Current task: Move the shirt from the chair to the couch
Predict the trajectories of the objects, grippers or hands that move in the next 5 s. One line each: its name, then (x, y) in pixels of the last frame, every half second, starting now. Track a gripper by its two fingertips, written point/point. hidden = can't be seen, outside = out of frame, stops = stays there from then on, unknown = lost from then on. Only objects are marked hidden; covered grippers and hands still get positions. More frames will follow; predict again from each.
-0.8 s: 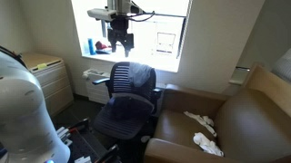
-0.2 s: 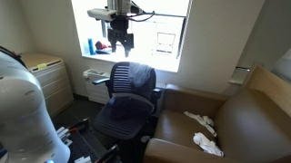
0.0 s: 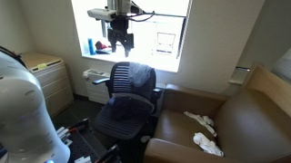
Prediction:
robot gripper: (114, 52)/(127, 57) (103, 47)/(116, 45) (96, 52)/(108, 52) (93, 58)/(105, 61) (101, 64)/(111, 69) (108, 66)/(118, 70) (116, 69)/(125, 73) (122, 71)/(129, 76) (125, 73)/(132, 78) (127, 76)/(132, 80) (129, 79)/(132, 82)

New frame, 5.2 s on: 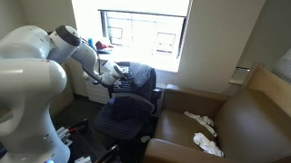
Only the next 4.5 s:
light blue shirt: (140, 78) (142, 76) (148, 73) (164, 79) (184, 88) (205, 98) (219, 108) (223, 117) (227, 126) (230, 131)
robot gripper: (130, 81)/(132, 82) (136, 74)/(137, 75) (145, 58)/(145, 60) (163, 46)/(163, 48) (191, 45)/(190, 47) (220, 47)/(220, 48) (240, 52)/(240, 54) (244, 63)/(246, 67) (248, 75)/(253, 80) (251, 81)/(256, 86)

